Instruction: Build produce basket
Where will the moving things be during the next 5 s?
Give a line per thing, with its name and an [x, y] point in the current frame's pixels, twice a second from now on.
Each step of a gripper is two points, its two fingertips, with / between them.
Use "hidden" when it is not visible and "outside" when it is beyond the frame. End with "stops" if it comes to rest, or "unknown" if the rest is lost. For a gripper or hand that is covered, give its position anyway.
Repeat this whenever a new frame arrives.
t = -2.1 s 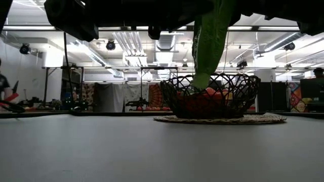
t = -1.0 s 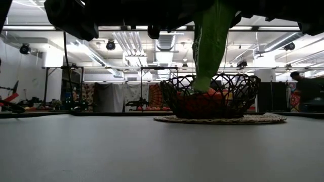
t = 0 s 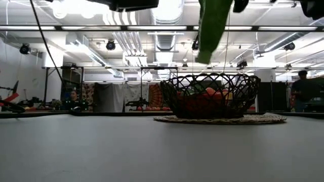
green corn cob with husk: [215, 7] [197, 15] [187, 31] [184, 48] [184, 57] [183, 62] [183, 61] [185, 59] [187, 60] [190, 61] [195, 61]
robot's left gripper: [158, 4]/[159, 2] outside outside stops
robot's right gripper: outside outside [181, 20]/[182, 21] [182, 43]/[183, 43] [182, 54]/[183, 55] [181, 59]/[182, 60] [180, 59]/[183, 60] [180, 52]/[186, 53] [184, 61]/[190, 61] [185, 62]/[193, 63] [194, 58]/[207, 59]

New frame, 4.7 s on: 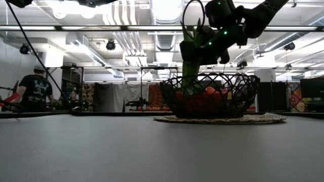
green corn cob with husk: [191, 61] [198, 61] [201, 61] [204, 61] stops
robot's left gripper: outside outside outside outside outside [92, 10]/[83, 2] [91, 21]/[85, 15] [90, 31]/[86, 27] [87, 33]/[82, 28] stops
robot's right gripper: [186, 63]/[196, 63] [200, 52]/[214, 54] [216, 36]/[228, 44] [231, 27]/[237, 39] [261, 33]/[255, 45] [278, 14]/[257, 25] outside/[251, 6] [250, 19]/[237, 25] [249, 18]/[239, 23] [264, 7]/[253, 14] [252, 33]/[248, 36]

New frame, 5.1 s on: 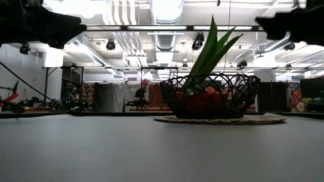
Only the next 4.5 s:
robot's left gripper: [87, 33]/[82, 29] [88, 34]/[83, 30] [88, 34]/[83, 30] [88, 35]/[83, 31] [88, 35]/[83, 31] [89, 39]/[84, 36] [90, 44]/[85, 42] [91, 52]/[86, 52] [92, 67]/[85, 70] [89, 88]/[81, 95]
robot's right gripper: [269, 26]/[253, 29] [251, 40]/[247, 42] [252, 52]/[248, 59] [256, 52]/[248, 58] stops

